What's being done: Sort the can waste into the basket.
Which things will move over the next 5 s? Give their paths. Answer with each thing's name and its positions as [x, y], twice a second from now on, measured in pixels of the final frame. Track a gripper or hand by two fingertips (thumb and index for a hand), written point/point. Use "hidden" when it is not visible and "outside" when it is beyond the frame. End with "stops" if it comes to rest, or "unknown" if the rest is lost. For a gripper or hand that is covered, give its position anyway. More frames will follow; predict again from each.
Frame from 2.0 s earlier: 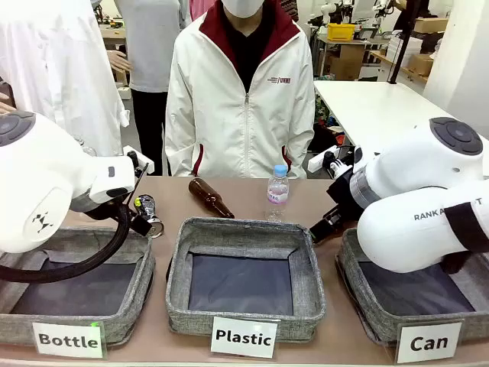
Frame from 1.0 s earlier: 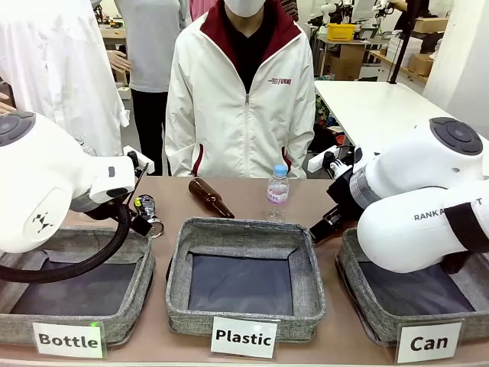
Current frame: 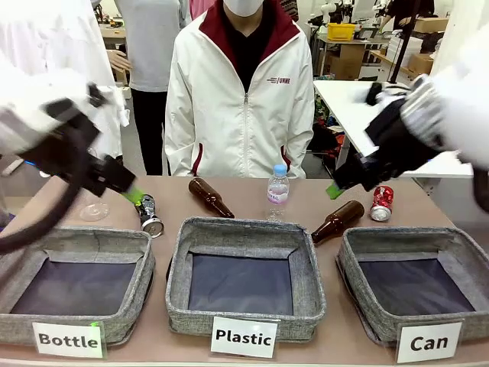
brown glass bottle: [338, 221] [338, 221] [338, 221] [338, 221] [338, 221] [338, 218] [336, 210] [295, 178] [245, 139] [196, 144] [111, 222]
hand on the left: outside outside outside outside outside outside outside outside [231, 142]/[243, 151] [206, 140]/[199, 164] [125, 212]/[95, 232]
hand on the right: outside outside outside outside [300, 184]/[306, 189] [323, 201]/[334, 209] [324, 202]/[343, 216] [291, 176]/[300, 188] [248, 143]/[245, 152] [239, 145]/[237, 152] [250, 149]/[248, 157]
robot's left gripper: [142, 202]/[109, 194] outside outside outside outside [99, 189]/[75, 196] [149, 194]/[114, 194] [141, 184]/[100, 191] [160, 187]/[122, 199] [143, 168]/[106, 184] outside
robot's right gripper: [361, 190]/[328, 196] [450, 178]/[445, 158] outside outside stops

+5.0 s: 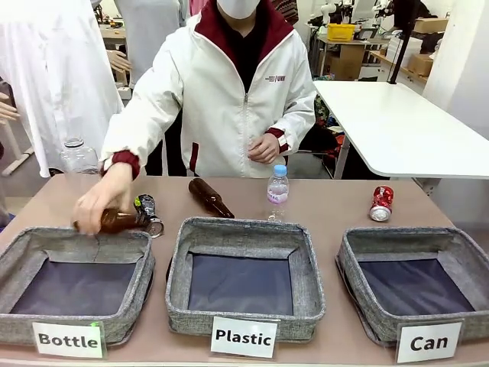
brown glass bottle: [111, 222] [92, 265] [89, 274] [86, 278] stops
large clear plastic bottle: [85, 180] [85, 180] [85, 180] [85, 180] [85, 180] [85, 180] [85, 180] [84, 180] [125, 157] [211, 203] [251, 260]
hand on the left: [125, 212]/[95, 232] [103, 253]/[85, 280] [158, 164]/[151, 174] [210, 148]/[203, 156] [218, 147]/[212, 154] [204, 149]/[199, 156] outside [93, 192]/[64, 164] [135, 166]/[112, 149] [221, 197]/[202, 205] [259, 265]/[243, 274]
hand on the right: [250, 149]/[248, 157] [253, 152]/[252, 159] [247, 156]/[245, 164] [239, 157]/[237, 163] [235, 158]/[233, 164] [236, 158]/[235, 165] [242, 158]/[241, 166] [247, 157]/[245, 167] [250, 157]/[249, 167] [256, 158]/[255, 167] [262, 159]/[262, 168]
robot's left gripper: outside outside outside outside [118, 167]/[75, 181] [151, 179]/[112, 190] [159, 182]/[121, 190] [123, 162]/[92, 176] outside outside [43, 140]/[25, 170]

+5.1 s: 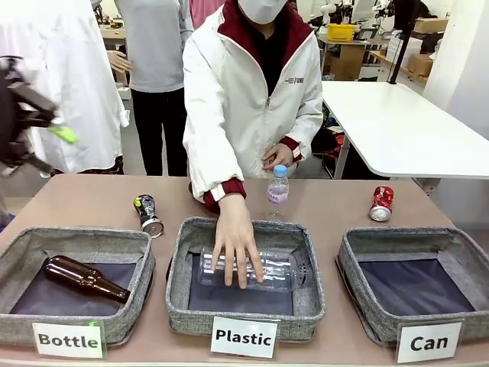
large clear plastic bottle: [251, 270] [251, 279] [251, 291] [251, 294] stops
small water bottle with blue cap: [277, 195] [277, 195] [277, 195] [277, 195] [277, 195] [277, 195] [277, 195] [277, 195] [277, 196] [278, 189] [278, 172]
crushed black can: [149, 216] [149, 216] [149, 216] [149, 216] [149, 216] [149, 216] [149, 216] [149, 216] [149, 216] [145, 209] [137, 191]
hand on the left: [260, 281]/[243, 287] [253, 225]/[244, 232] outside outside outside outside outside outside outside outside [219, 170]/[214, 175]
hand on the right: [263, 159]/[263, 168] [261, 160]/[260, 170] outside outside outside outside outside [287, 178]/[290, 186] [277, 192]/[287, 205] [265, 194]/[281, 206] [268, 174]/[274, 186]
robot's left gripper: [74, 143]/[51, 170] [75, 142]/[53, 169] outside [121, 163]/[89, 184] [165, 179]/[129, 191] [164, 195]/[130, 198] [162, 195]/[127, 201] [163, 198]/[130, 209] [159, 216]/[129, 224] [159, 214]/[140, 220] [153, 207]/[141, 211]

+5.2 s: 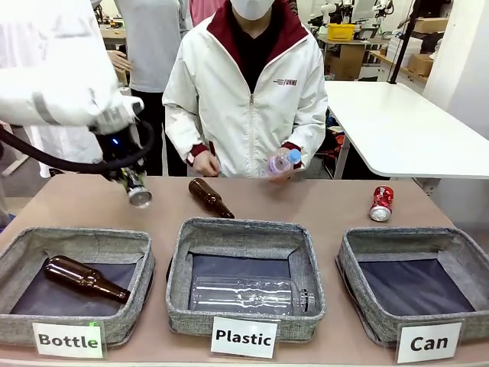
small water bottle with blue cap: [278, 164] [254, 151] [248, 154] [244, 217] [240, 267] stops
crushed black can: [133, 184] [65, 170] [38, 190] [18, 188] [2, 190] [28, 201] [177, 184] [355, 203] [416, 226] [425, 234] [422, 273]
hand on the left: [219, 170]/[214, 175] [246, 157]/[248, 168] [236, 156]/[232, 174] [239, 212]/[231, 223] [240, 232]/[229, 240] [230, 165]/[224, 172] [220, 154]/[215, 160] [220, 152]/[215, 160] [223, 151]/[219, 158] outside [219, 195]/[207, 209]
hand on the right: [269, 166]/[271, 178] [251, 151]/[246, 167] [260, 149]/[255, 171] outside outside outside outside outside outside outside outside
robot's left gripper: [144, 191]/[132, 194] [83, 169]/[69, 170] [56, 189]/[45, 189] [86, 200]/[88, 194] outside outside/[8, 213] [165, 184]/[172, 173] [346, 211]/[351, 199] [419, 241]/[423, 229] [428, 255]/[434, 228] [426, 248]/[431, 224]

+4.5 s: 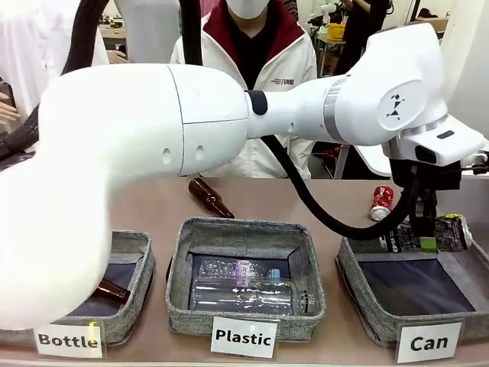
brown glass bottle: [86, 278] [86, 278] [86, 278] [86, 278] [82, 282] [58, 301] [62, 299] [68, 294] [73, 289] stops
brown glass bottle: [211, 199] [211, 199] [191, 187] [132, 209] [104, 248] [92, 265] [90, 268] [92, 266] [94, 262] stops
crushed black can: [425, 234] [422, 273] [423, 287] stops
hand on the left: outside [219, 195]/[207, 209] [194, 177]/[186, 195] [133, 195]/[119, 218] [108, 233]/[92, 259] [102, 226]/[94, 243] outside outside outside outside outside
robot's left gripper: [428, 255]/[434, 228] [426, 248]/[431, 224] [408, 234]/[412, 208] [357, 195]/[362, 174] [262, 220]/[268, 196] [264, 232]/[271, 205] [231, 205]/[238, 184] [102, 174]/[119, 175] [53, 157]/[68, 186] stops
robot's right gripper: outside outside outside outside outside outside outside [436, 196]/[446, 158] [400, 206]/[403, 167] stops

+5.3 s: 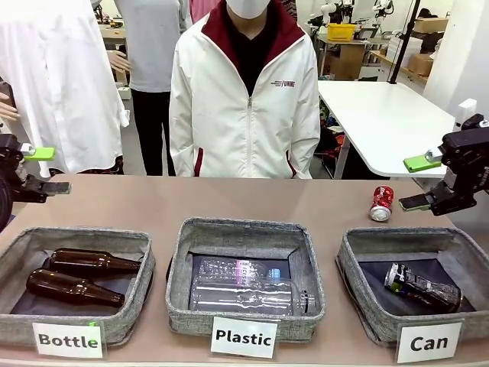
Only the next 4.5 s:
robot's right gripper: [401, 207]/[405, 168] [426, 214]/[396, 189] [469, 216]/[422, 195] [473, 220]/[424, 198] [440, 191]/[398, 176] [411, 195]/[377, 184] [392, 215]/[361, 205] [391, 213]/[363, 203] [380, 213]/[372, 210] [380, 214]/[374, 212]

